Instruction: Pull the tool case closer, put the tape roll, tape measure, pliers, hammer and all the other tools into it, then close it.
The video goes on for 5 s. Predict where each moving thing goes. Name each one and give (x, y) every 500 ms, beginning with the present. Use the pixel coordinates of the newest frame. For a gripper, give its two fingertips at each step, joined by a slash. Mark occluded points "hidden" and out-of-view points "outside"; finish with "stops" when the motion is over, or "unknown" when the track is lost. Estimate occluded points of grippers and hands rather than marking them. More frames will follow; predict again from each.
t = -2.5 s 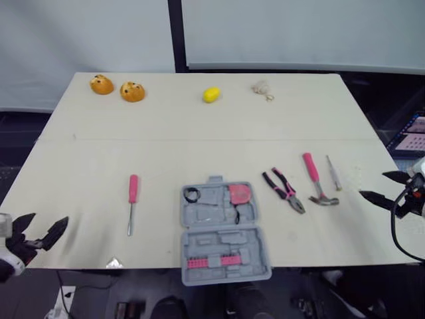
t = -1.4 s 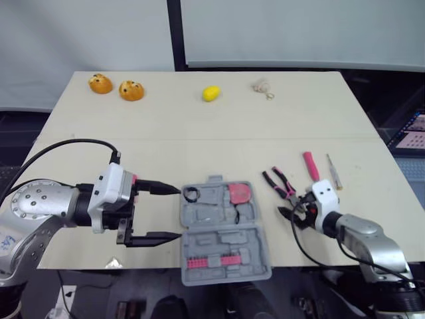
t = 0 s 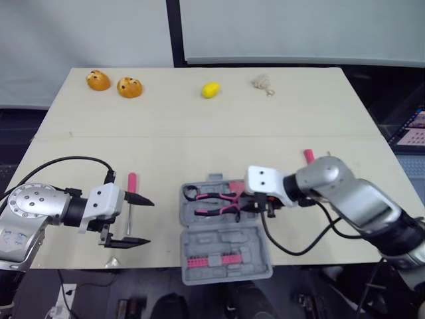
pink and black pliers: (223, 204) (218, 209) (209, 211) (206, 213) (206, 213) (208, 214) (210, 214) (212, 215) stops
clear tester screwdriver: (335, 169) (329, 165) (327, 165) (325, 163) (325, 164) (327, 167) (330, 169) (332, 172) stops
left gripper: (155, 205)/(151, 241) (156, 204)/(154, 240) (158, 203)/(157, 239) (159, 202)/(158, 238) (158, 201)/(159, 235) (148, 198)/(155, 230) (139, 196)/(151, 225) (109, 199)/(129, 223) (36, 220)/(64, 233) (105, 229)/(117, 246) (154, 234)/(156, 249)
right gripper: (239, 209)/(240, 198) (230, 211)/(230, 205) (222, 213)/(222, 207) (216, 214)/(218, 199) (206, 202)/(207, 193) (226, 197)/(227, 188) (245, 193)/(247, 183) (286, 193)/(293, 181) (375, 208)/(396, 190) (323, 220)/(331, 202) (283, 226)/(285, 212)

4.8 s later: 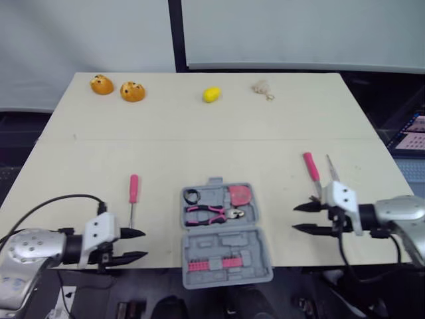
grey tool case: (224, 235) (223, 235) (218, 231) (208, 218) (205, 207) (211, 206) (213, 206) stops
pink and black pliers: (214, 215) (213, 214) (209, 211) (201, 200) (200, 190) (206, 189) (208, 189) stops
left gripper: (146, 234)/(148, 253) (167, 234)/(169, 243) (178, 228)/(180, 230) (175, 212)/(177, 213) (174, 201)/(176, 202) (179, 199)/(181, 200) (182, 199)/(184, 200) (183, 199)/(186, 200) (163, 200)/(167, 201) (72, 217)/(91, 224) (14, 233)/(46, 236)
right gripper: (292, 227)/(293, 209) (271, 225)/(273, 217) (252, 221)/(254, 219) (238, 210)/(240, 209) (235, 201)/(238, 199) (240, 201)/(243, 199) (243, 201)/(245, 199) (245, 201)/(247, 200) (266, 198)/(269, 196) (344, 203)/(361, 190) (388, 211)/(415, 195)

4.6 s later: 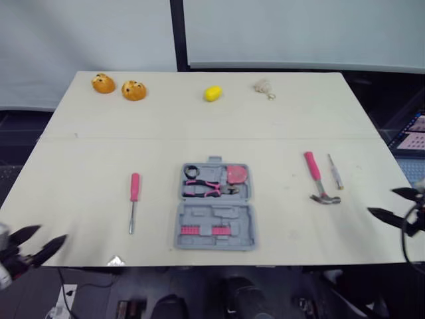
clear tester screwdriver: (335, 171) (333, 172) (334, 172) (336, 173) (335, 172) (334, 171) (332, 168) (325, 169) (313, 175) (302, 181) (283, 197)
left gripper: (41, 225)/(68, 235) (7, 235)/(41, 237) (48, 210)/(81, 212) (85, 204)/(115, 204) (120, 183)/(146, 195) (160, 167)/(176, 195) (183, 156)/(193, 193) (185, 157)/(193, 194) (183, 169)/(189, 208) (181, 182)/(184, 222) (186, 195)/(185, 236)
right gripper: (367, 208)/(390, 190) (393, 211)/(421, 197) (353, 191)/(376, 172) (307, 187)/(320, 163) (312, 185)/(332, 165) (318, 176)/(342, 169) (319, 171)/(340, 171) (315, 175)/(329, 174) (308, 182)/(318, 181) (300, 189)/(308, 187) (282, 206)/(288, 205)

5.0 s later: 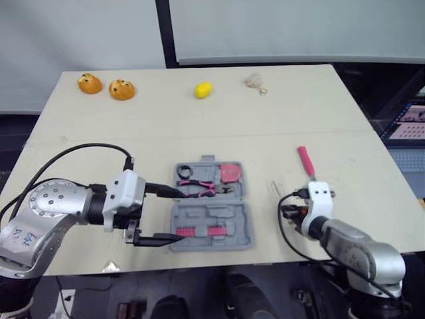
clear tester screwdriver: (281, 199) (281, 203) (282, 205) (282, 207) (281, 206) (279, 205) (284, 206) (284, 208) (278, 205) stops
left gripper: (187, 196)/(185, 237) (188, 192)/(187, 232) (190, 188)/(190, 228) (191, 185)/(192, 225) (191, 182)/(193, 222) (191, 180)/(193, 219) (192, 178)/(195, 216) (200, 181)/(203, 218) (200, 182)/(203, 219) (201, 180)/(202, 217) (201, 177)/(202, 214)
right gripper: (280, 209)/(286, 207) (274, 203)/(291, 194) (270, 199)/(294, 190) (269, 196)/(294, 196) (268, 196)/(290, 200) (271, 201)/(285, 203) (279, 206)/(286, 208) (284, 212)/(289, 208) (273, 202)/(280, 199) (267, 201)/(279, 196) (262, 201)/(280, 195)

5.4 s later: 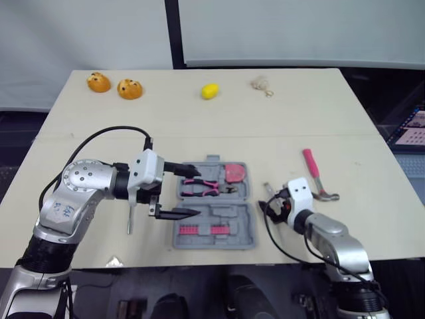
grey tool case: (214, 205) (214, 205) (213, 205) (213, 205) (211, 205) (207, 205) (204, 205) (203, 205) (202, 204) (202, 202) (201, 201)
pink and black pliers: (209, 188) (209, 188) (208, 188) (207, 188) (206, 188) (202, 188) (198, 188) (198, 189) (197, 188) stops
clear tester screwdriver: (276, 201) (276, 201) (266, 203) (239, 209) (214, 212) (203, 208) (197, 209) (195, 209) (195, 208) (195, 206) (195, 204)
left gripper: (202, 175)/(201, 213) (201, 174)/(201, 212) (194, 180)/(193, 216) (176, 193)/(174, 229) (162, 204)/(158, 238) (160, 204)/(157, 237) (161, 203)/(159, 236) (161, 203)/(159, 236) (161, 202)/(159, 235) (162, 202)/(160, 234) (162, 199)/(161, 232)
right gripper: (258, 201)/(280, 193) (267, 204)/(279, 198) (262, 207)/(269, 203) (239, 210)/(243, 206) (217, 212)/(220, 208) (205, 210)/(207, 205) (199, 210)/(200, 205) (195, 211)/(197, 206) (195, 208)/(197, 204) (196, 202)/(198, 200) (196, 200)/(198, 198)

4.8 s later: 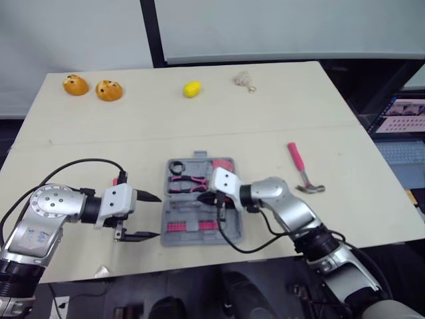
grey tool case: (201, 201) (202, 201) (202, 201) (206, 201) (212, 205) stops
pink and black pliers: (197, 185) (197, 184) (197, 184) (201, 185) (208, 189) (206, 187) stops
clear tester screwdriver: (195, 205) (195, 204) (195, 204) (199, 205) (205, 208) stops
left gripper: (162, 201)/(161, 234) (163, 196)/(161, 229) (163, 192)/(161, 225) (165, 192)/(163, 225) (165, 191)/(163, 223) (161, 192)/(165, 223) (85, 211)/(108, 228) (37, 224)/(69, 230) (93, 198)/(117, 215) (165, 173)/(176, 209) (187, 170)/(193, 212)
right gripper: (197, 199)/(199, 197) (196, 201)/(198, 199) (193, 201)/(195, 199) (197, 203)/(199, 201) (203, 206)/(205, 204) (205, 187)/(207, 181) (299, 201)/(313, 186) (349, 207)/(371, 192) (333, 196)/(355, 186) (306, 182)/(328, 179) (297, 176)/(321, 176)

